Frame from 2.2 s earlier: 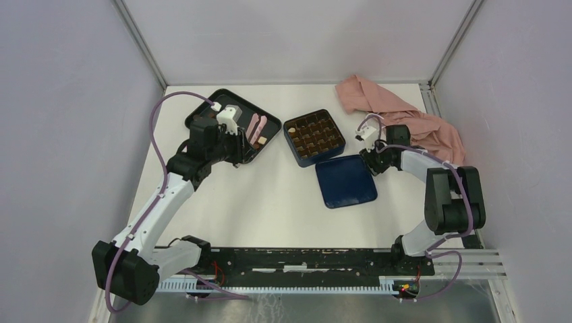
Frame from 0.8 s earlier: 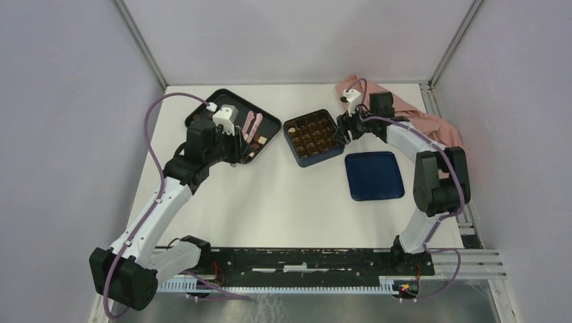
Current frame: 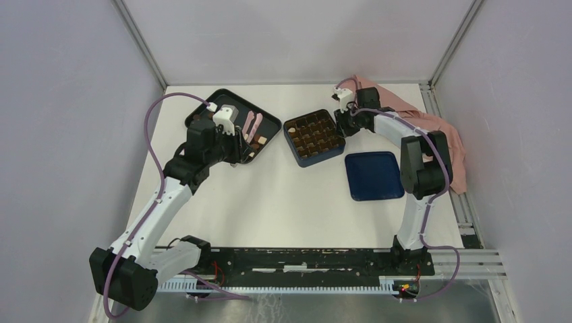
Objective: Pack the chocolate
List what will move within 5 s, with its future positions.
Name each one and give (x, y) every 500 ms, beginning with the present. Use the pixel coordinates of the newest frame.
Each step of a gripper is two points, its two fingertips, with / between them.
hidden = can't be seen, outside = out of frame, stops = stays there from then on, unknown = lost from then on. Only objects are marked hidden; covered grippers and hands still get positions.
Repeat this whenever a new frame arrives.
blue chocolate box with compartments: (314, 137) (316, 155) (309, 172) stops
pink-tipped tongs: (246, 137) (246, 137) (246, 137) (246, 140) (225, 137) (206, 124) (201, 121) (204, 123) stops
robot's left gripper: (246, 147)/(252, 148) (246, 147)/(252, 148) (246, 147)/(252, 148) (245, 150)/(252, 151) (225, 146)/(232, 146) (203, 133)/(209, 130) (202, 132)/(209, 130) (205, 134)/(211, 131) (207, 134)/(214, 132) stops
robot's right gripper: (337, 133)/(340, 131) (340, 149)/(342, 147) (331, 167)/(338, 160) (327, 161)/(332, 146) (325, 171)/(328, 157) stops

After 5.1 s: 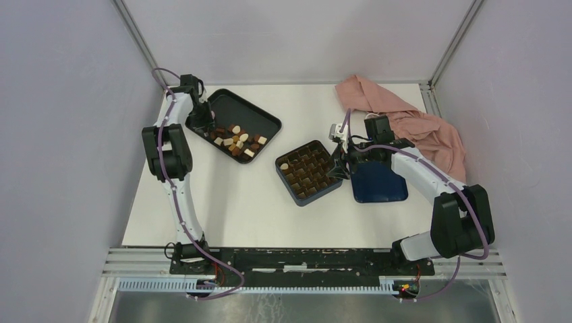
pink-tipped tongs: (207, 122) (207, 121) (209, 121) (234, 137) (259, 152) (288, 163) (295, 162) (295, 163) (294, 163) (295, 161) (275, 151)
dark brown chocolate: (213, 118) (212, 116) (214, 112) (243, 125) (272, 137) (303, 148) (307, 149) stops
robot's left gripper: (210, 133)/(215, 131) (209, 131)/(214, 129) (212, 131)/(217, 129) (231, 153)/(236, 151) (259, 166)/(263, 166) (287, 172)/(291, 173) (292, 170)/(297, 172) (291, 173)/(296, 174) (290, 172)/(295, 174) (290, 171)/(296, 173) (271, 153)/(276, 153)
robot's right gripper: (326, 174)/(329, 160) (326, 174)/(329, 160) (327, 174)/(329, 160) (328, 170)/(330, 155) (331, 170)/(335, 157) (335, 168)/(339, 155) stops

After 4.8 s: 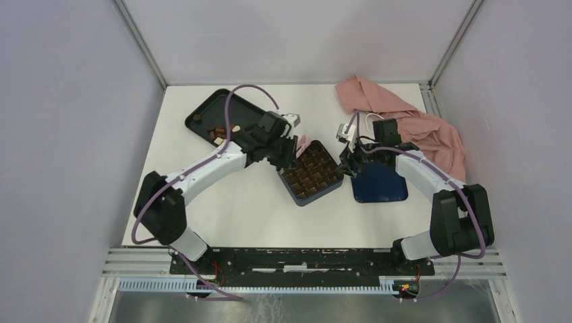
pink-tipped tongs: (294, 155) (238, 141) (220, 144) (209, 137) stops
robot's left gripper: (290, 163)/(296, 165) (236, 151)/(242, 150) (218, 154)/(224, 153) (207, 147)/(213, 145) stops

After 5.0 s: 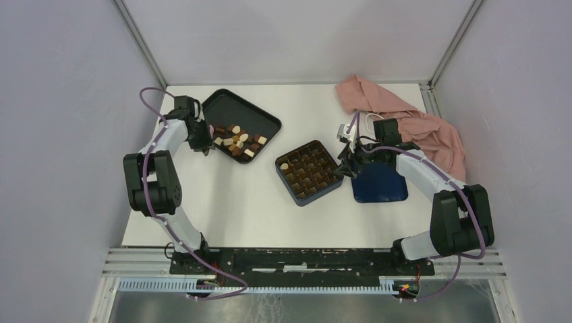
blue chocolate box with compartments: (309, 172) (309, 172) (309, 172) (309, 172) (310, 172) (311, 170) (311, 172) (309, 177) (307, 182) (306, 183) (303, 186)
dark brown chocolate: (306, 153) (306, 153) (306, 153) (306, 153) (305, 152) (304, 151) (302, 153) (298, 158) (294, 163) (294, 164) (292, 168)
robot's right gripper: (334, 171)/(338, 158) (335, 170)/(339, 157) (333, 159)/(341, 148) (327, 156)/(334, 151) (329, 154)/(329, 154) (326, 148)/(326, 148) (324, 148)/(324, 148) (320, 155)/(320, 155) (316, 155)/(316, 155) (314, 155)/(314, 155) (317, 162)/(317, 162)

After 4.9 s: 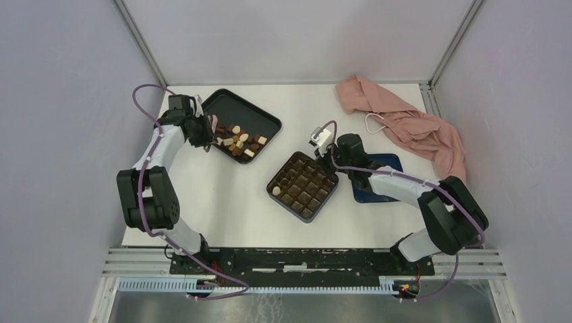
pink-tipped tongs: (210, 133) (218, 132) (249, 149) (280, 166) (286, 170) (288, 170) (288, 169) (287, 168) (269, 156) (242, 144) (218, 137)
reddish brown chocolate: (213, 120) (222, 119) (258, 134) (292, 150) (298, 157) (300, 158) stops
robot's left gripper: (212, 142)/(217, 141) (221, 141)/(225, 140) (239, 151)/(243, 150) (278, 176)/(283, 176) (286, 180)/(291, 181) (287, 178)/(292, 179) (287, 178)/(292, 179) (287, 177)/(293, 178) (273, 162)/(279, 163) (241, 156)/(246, 155) (223, 147)/(228, 145)
robot's right gripper: (316, 160)/(316, 160) (313, 162)/(325, 150) (322, 160)/(330, 140) (327, 164)/(334, 146) (327, 165)/(335, 147) stops

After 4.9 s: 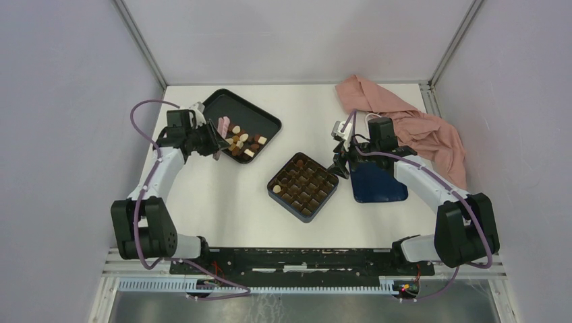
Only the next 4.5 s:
pink-tipped tongs: (220, 137) (207, 136) (203, 137) (202, 137) (204, 138) stops
robot's left gripper: (225, 147)/(229, 145) (211, 145)/(215, 143) (203, 146)/(207, 144) (204, 146)/(209, 144) (205, 149)/(211, 147) (208, 150)/(213, 147) stops

